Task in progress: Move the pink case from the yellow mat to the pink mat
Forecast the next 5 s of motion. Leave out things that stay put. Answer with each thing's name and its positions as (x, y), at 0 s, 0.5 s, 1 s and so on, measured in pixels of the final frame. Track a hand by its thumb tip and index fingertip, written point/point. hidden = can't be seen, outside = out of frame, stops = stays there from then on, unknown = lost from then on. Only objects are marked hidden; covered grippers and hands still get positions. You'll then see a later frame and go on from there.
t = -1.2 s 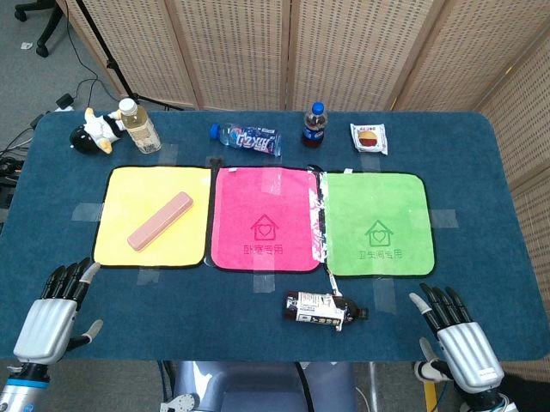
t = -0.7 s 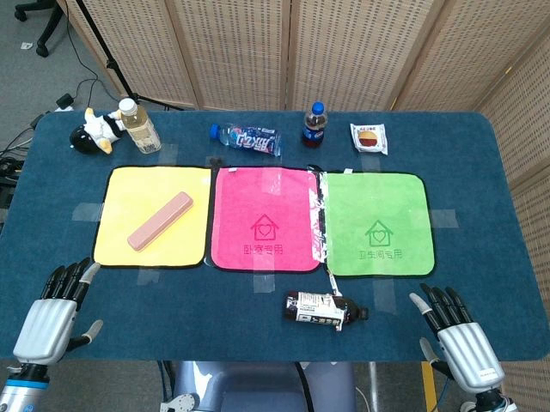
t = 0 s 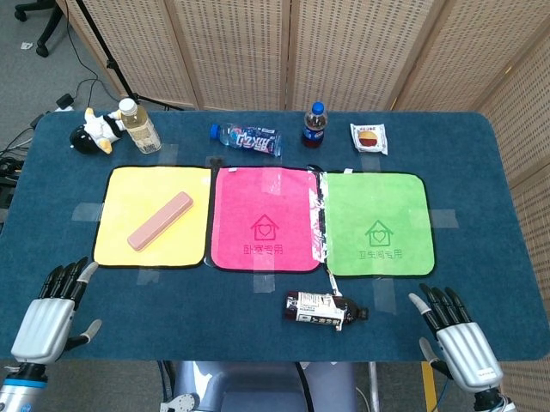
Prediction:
pink case: (160, 221) (160, 221) (160, 221) (160, 221) (160, 221) (160, 221) (160, 221) (165, 219) (176, 214) (187, 211) (192, 209)
left hand: (99, 321)/(96, 264) (104, 318)/(94, 260) (123, 289)/(107, 240) (129, 259)/(113, 221) (132, 253)/(116, 220) (135, 249)/(119, 217) (143, 248)/(129, 215) (158, 249)/(145, 215) (173, 247)/(161, 211) (190, 246)/(178, 207) (200, 240)/(188, 201)
right hand: (422, 339)/(410, 294) (421, 338)/(409, 294) (420, 338)/(408, 294) (419, 336)/(406, 293) (418, 336)/(405, 293) (417, 337)/(404, 295) (417, 337)/(403, 295) (416, 339)/(402, 296) stops

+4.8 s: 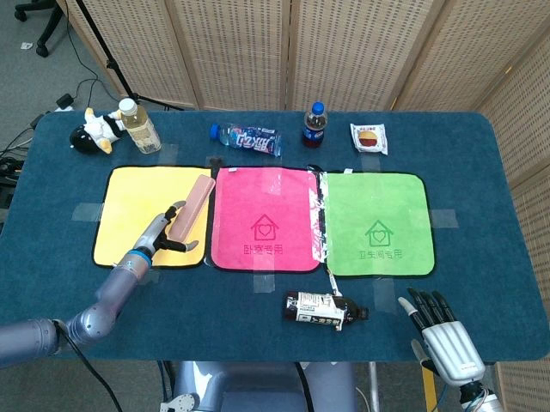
pink case: (192, 209) (193, 209) (209, 208) (224, 209) (235, 209) (249, 212) (256, 213) stops
left hand: (198, 242)/(186, 203) (205, 237)/(191, 198) (218, 239)/(207, 199) (233, 243)/(222, 200) (244, 245)/(235, 201) (259, 248)/(250, 204) (263, 247)/(255, 201) (232, 235)/(227, 182) (152, 269)/(155, 215) (116, 308)/(117, 252) (114, 322)/(117, 266)
right hand: (413, 341)/(399, 299) (412, 341)/(399, 299) (412, 340)/(398, 298) (413, 340)/(398, 297) (414, 339)/(400, 297) (415, 338)/(401, 296) (416, 338)/(402, 295) (416, 338)/(402, 295) (419, 337)/(405, 294) (423, 333)/(415, 288) (424, 332)/(417, 287)

